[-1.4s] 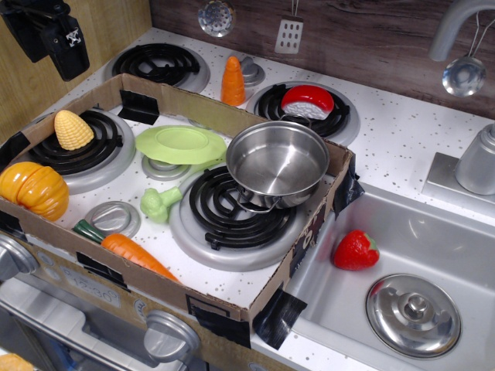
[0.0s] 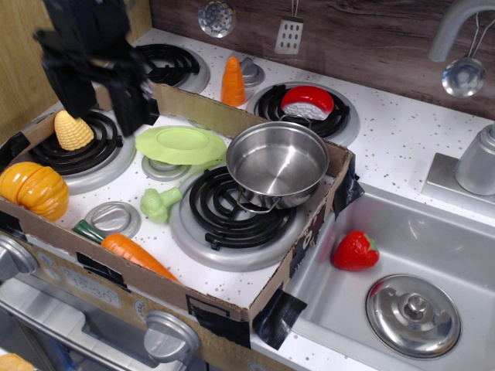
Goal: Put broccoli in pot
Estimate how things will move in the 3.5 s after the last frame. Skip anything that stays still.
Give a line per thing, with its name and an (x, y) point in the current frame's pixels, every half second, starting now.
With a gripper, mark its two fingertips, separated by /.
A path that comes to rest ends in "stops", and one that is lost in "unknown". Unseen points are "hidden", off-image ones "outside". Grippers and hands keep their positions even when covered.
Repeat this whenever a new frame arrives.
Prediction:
light green toy broccoli: (159, 203) (159, 203) (159, 203) (158, 203) (158, 203) (152, 175) (154, 94) (217, 108)
black robot gripper: (82, 113)/(133, 131) (108, 159)/(157, 173) (119, 177)/(163, 191) (126, 189)/(164, 203) (133, 202)/(166, 215) (130, 178)/(162, 190) (133, 104)/(172, 107) (194, 115)/(232, 121)

